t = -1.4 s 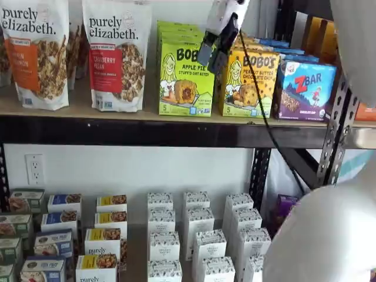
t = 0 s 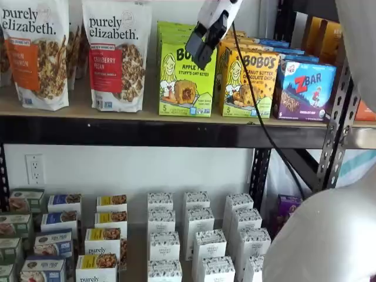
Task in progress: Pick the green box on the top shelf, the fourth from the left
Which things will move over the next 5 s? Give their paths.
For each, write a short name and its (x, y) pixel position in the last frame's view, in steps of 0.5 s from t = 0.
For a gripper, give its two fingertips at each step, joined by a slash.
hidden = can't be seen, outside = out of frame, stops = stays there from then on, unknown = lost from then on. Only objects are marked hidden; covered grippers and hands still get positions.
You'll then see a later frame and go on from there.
robot gripper: (190, 52)/(200, 66) (187, 40)/(195, 56) (187, 34)/(193, 51) (189, 34)/(195, 51) (191, 36)/(197, 53) (192, 39)/(199, 55) (193, 41)/(201, 58) (193, 44)/(202, 62) (194, 47)/(202, 67) (194, 49)/(201, 68) (193, 49)/(200, 69)

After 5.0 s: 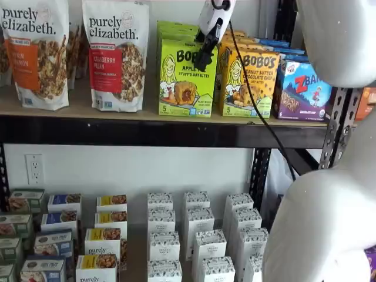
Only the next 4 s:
green Bobo's apple pie box: (187, 79) (187, 79) (188, 79) (188, 79) (187, 78) (188, 78) (189, 79) (193, 81) (199, 82)
robot gripper: (193, 49)/(200, 69) (193, 49)/(200, 69) (194, 51)/(199, 69) (194, 54)/(198, 68) (195, 58)/(196, 66) (195, 58)/(197, 66) (196, 59)/(198, 67) (200, 60)/(202, 69) (206, 61)/(209, 69)

